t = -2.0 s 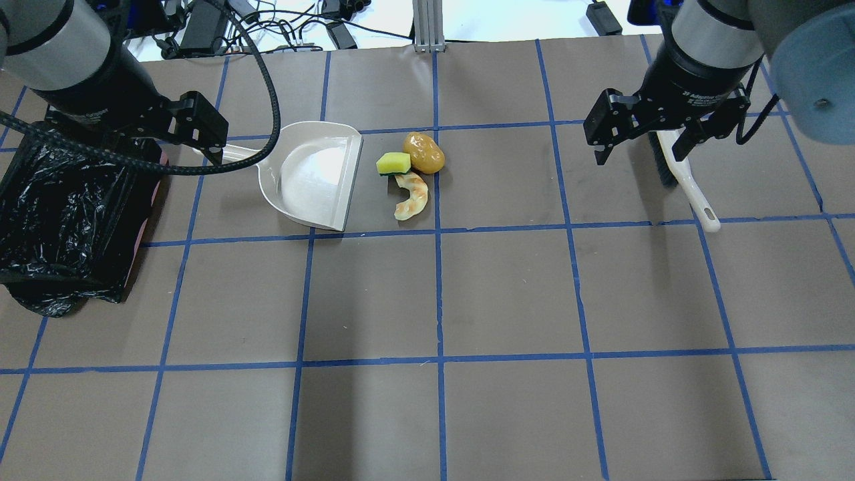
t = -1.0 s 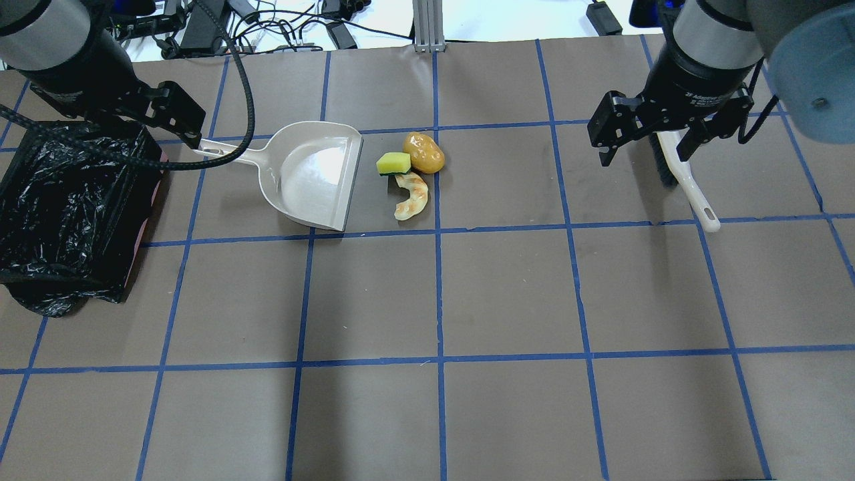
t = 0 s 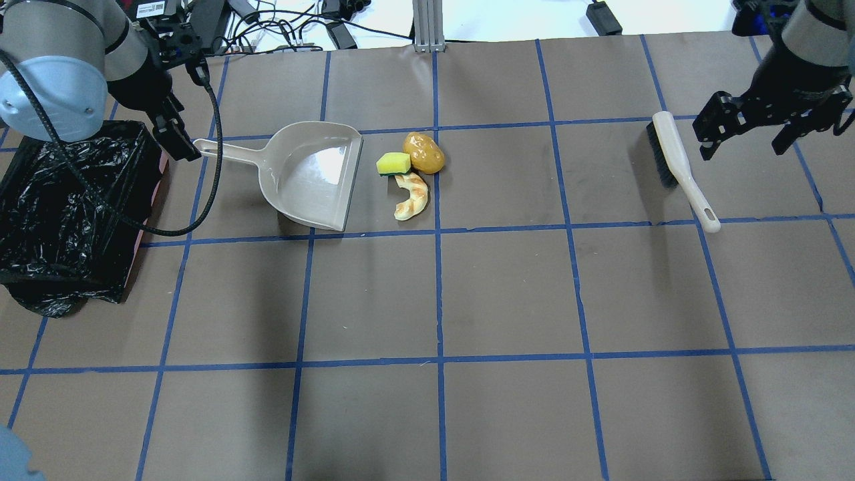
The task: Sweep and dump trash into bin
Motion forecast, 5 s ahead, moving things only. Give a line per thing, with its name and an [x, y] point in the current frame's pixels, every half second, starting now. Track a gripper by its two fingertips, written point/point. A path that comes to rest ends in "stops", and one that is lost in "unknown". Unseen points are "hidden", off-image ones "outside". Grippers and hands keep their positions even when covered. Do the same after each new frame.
white hand brush with black bristles: [679, 164] [679, 164] [679, 164] [679, 164] [679, 164] [679, 164] [679, 164] [679, 164] [679, 164] [681, 162] [662, 149]
robot's left gripper: [181, 115]/[197, 158] [204, 120]/[206, 161] [207, 124]/[199, 164] [213, 130]/[202, 169] [216, 136]/[206, 174] [222, 140]/[213, 177] [228, 143]/[220, 177] [228, 151]/[224, 173] [228, 154]/[226, 169] stops
robot's right gripper: [705, 156]/[772, 151] [711, 179]/[770, 175] [691, 195]/[743, 190] [682, 204]/[729, 200] [679, 209]/[723, 206] [680, 211]/[719, 208] [682, 214]/[713, 212] [683, 211]/[714, 209] [689, 213]/[706, 212] [693, 212]/[707, 211] [671, 199]/[685, 198]

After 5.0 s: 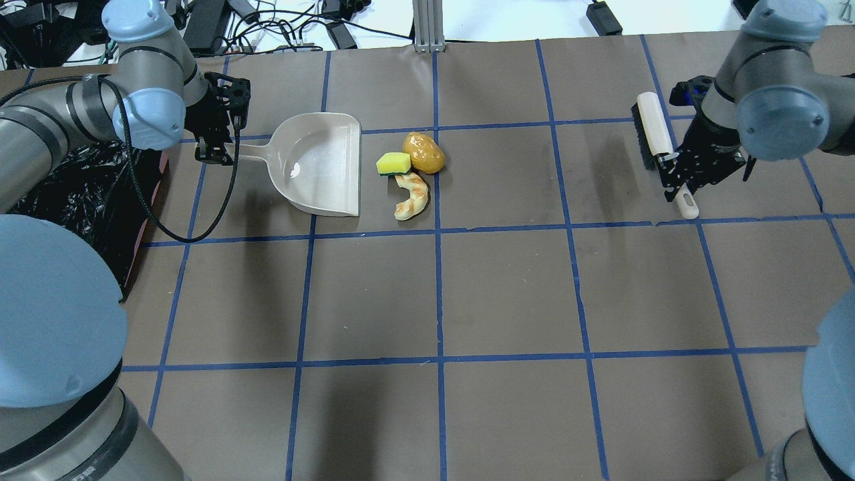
white hand brush with black bristles: [661, 148] [579, 142] [528, 150] [486, 162] [459, 174] [433, 184] [398, 187] [362, 190] [328, 198] [305, 192] [342, 168]
yellow-green sponge: [393, 164] [393, 164] [393, 164] [393, 164] [393, 164] [387, 163] [365, 158] [343, 152] hidden hidden hidden
golden-brown toy potato: [423, 152] [423, 152] [423, 152] [423, 152] [423, 152] [423, 152] hidden hidden [378, 139] [375, 139] hidden
robot's right gripper: [668, 198]/[682, 197] [580, 190]/[594, 189] [519, 204]/[533, 205] [478, 213]/[492, 214] [450, 227]/[464, 228] [430, 239]/[444, 241] [398, 243]/[411, 246] [354, 242]/[367, 245] [318, 247]/[331, 251] [295, 241]/[309, 245] [333, 223]/[348, 226]

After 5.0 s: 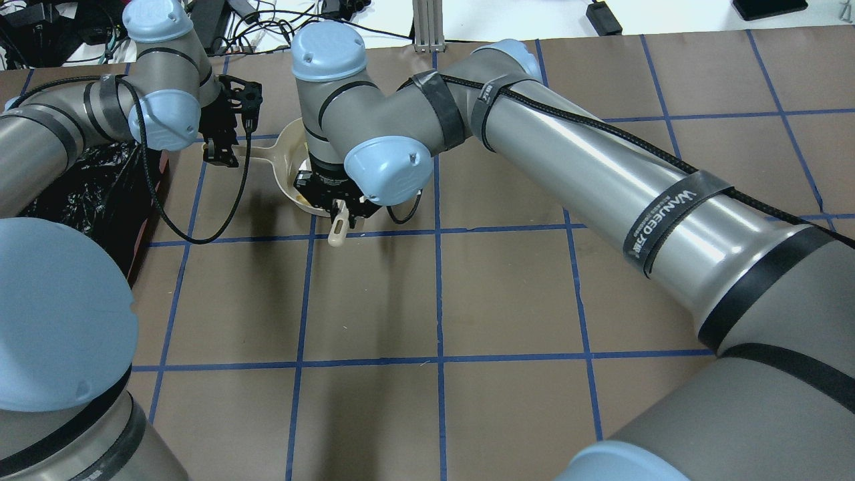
white dustpan: [311, 163] [311, 163] [311, 163] [311, 163] [311, 163] [311, 163] [311, 163] [311, 163] [311, 162] [310, 158] [295, 149]
white hand brush with black bristles: [343, 167] [382, 149] [396, 146] [398, 153] [379, 161] [358, 170] [335, 172] [330, 171] [366, 151] [466, 126] [557, 124]
yellow-green sponge: hidden [323, 150] [323, 150] [323, 150] [323, 150] [322, 150] [310, 155] hidden [305, 160] [305, 157] [289, 149]
golden-brown toy potato: hidden [375, 139] [375, 139] [375, 139] [359, 138] [342, 138] hidden hidden hidden [333, 131] [315, 123]
toy croissant: hidden [325, 187] [325, 187] [325, 187] [325, 187] [325, 187] hidden hidden [324, 186] [324, 181] [309, 172]
robot's right gripper: [336, 222]/[350, 225] [383, 203]/[397, 204] [398, 196]/[411, 197] [400, 204]/[412, 205] [387, 212]/[400, 214] [359, 220]/[372, 221] [330, 220]/[344, 222] [322, 222]/[335, 224] [353, 202]/[367, 205] [456, 171]/[471, 172] [554, 180]/[570, 181]

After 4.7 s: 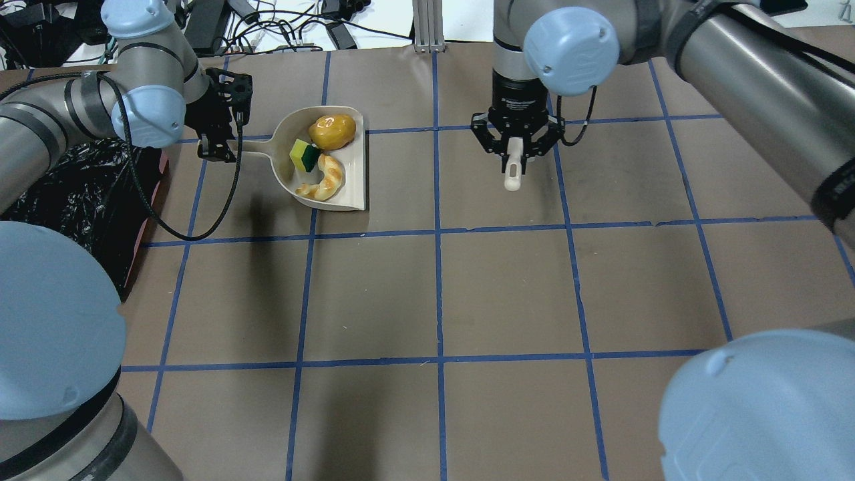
white dustpan: [310, 156] [281, 143] [206, 142] [125, 143] [50, 157] [3, 192] [6, 210] [7, 203] [9, 197] [9, 188] [10, 181]
white hand brush with black bristles: [514, 114] [596, 133] [635, 141] [669, 148] [690, 153] [688, 156] [686, 158] [685, 160] [682, 166] stops
yellow-green sponge: [305, 155] [275, 143] [199, 143] [118, 144] [67, 144] hidden hidden hidden hidden hidden hidden
golden-brown toy potato: [333, 131] [299, 117] [225, 114] [146, 112] [67, 124] [7, 154] [2, 171] [5, 181] [10, 186] [13, 181] [17, 177]
toy croissant: [323, 179] [296, 166] [222, 167] [143, 169] [63, 185] [4, 214] hidden hidden hidden [67, 240] [72, 246]
robot's left gripper: [234, 149]/[232, 163] [204, 147]/[203, 161] [137, 141]/[137, 155] [48, 146]/[47, 161] outside outside outside outside outside outside outside
robot's right gripper: [505, 171]/[520, 172] [595, 187]/[610, 188] [654, 193]/[669, 193] [690, 198]/[705, 198] [698, 201]/[713, 200] [696, 203]/[710, 202] [695, 205]/[709, 204] [692, 209]/[706, 209] [692, 210]/[707, 209] [682, 204]/[723, 201] [692, 169]/[746, 165]

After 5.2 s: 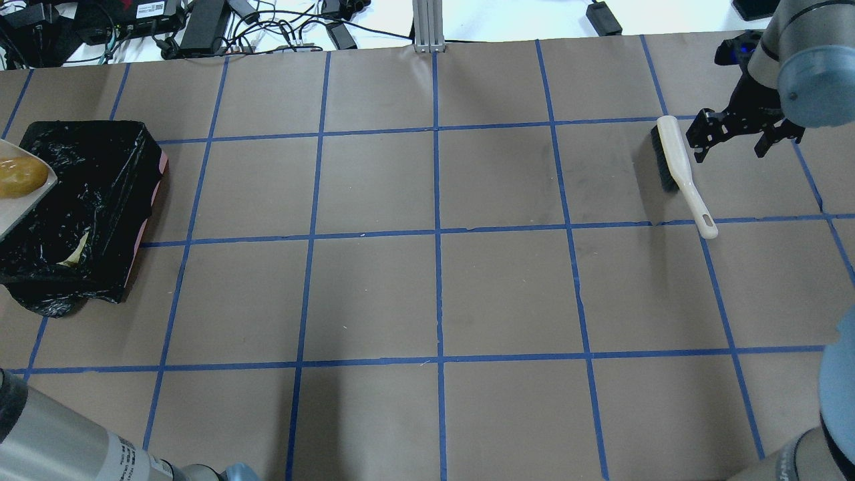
white dustpan: [11, 180] [12, 176] [14, 176] [18, 169] [67, 150] [157, 126] [246, 132] [283, 146] [293, 154] [298, 162] [300, 167]
yellow-green sponge: hidden [19, 192] [57, 234] stops
golden-brown toy potato: [19, 176] [92, 214] hidden hidden hidden hidden hidden hidden hidden hidden hidden
robot's left gripper: outside outside outside outside outside [69, 92]/[62, 108] [164, 117]/[162, 131] [210, 140]/[208, 153] [217, 140]/[214, 154] [218, 140]/[214, 154] [223, 148]/[219, 161]
robot's right gripper: [700, 158]/[756, 153] [701, 134]/[766, 131] [650, 131]/[714, 127] [594, 134]/[659, 134] [586, 161]/[652, 161] [588, 165]/[655, 166] [602, 168]/[671, 167] stops

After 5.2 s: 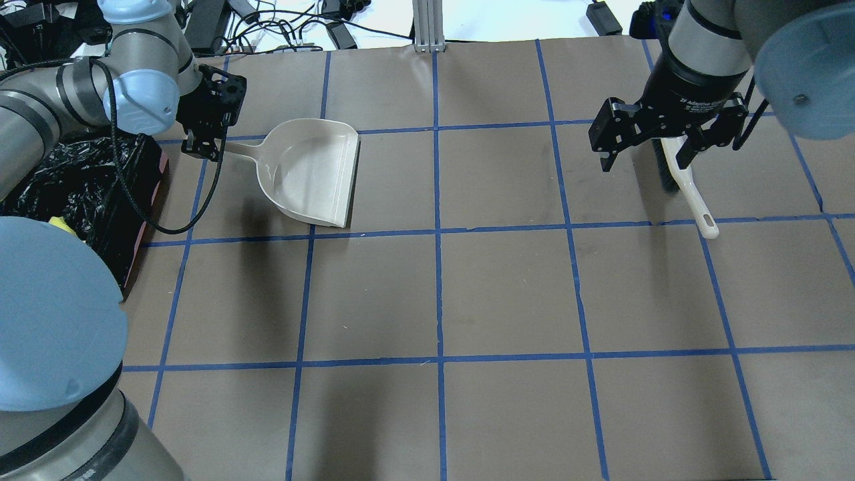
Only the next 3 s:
robot's left gripper: [223, 149]/[219, 162] [221, 138]/[215, 160] [195, 96]/[195, 125] [159, 65]/[175, 97] [160, 88]/[200, 107] [152, 148]/[218, 145] [185, 175]/[254, 161]

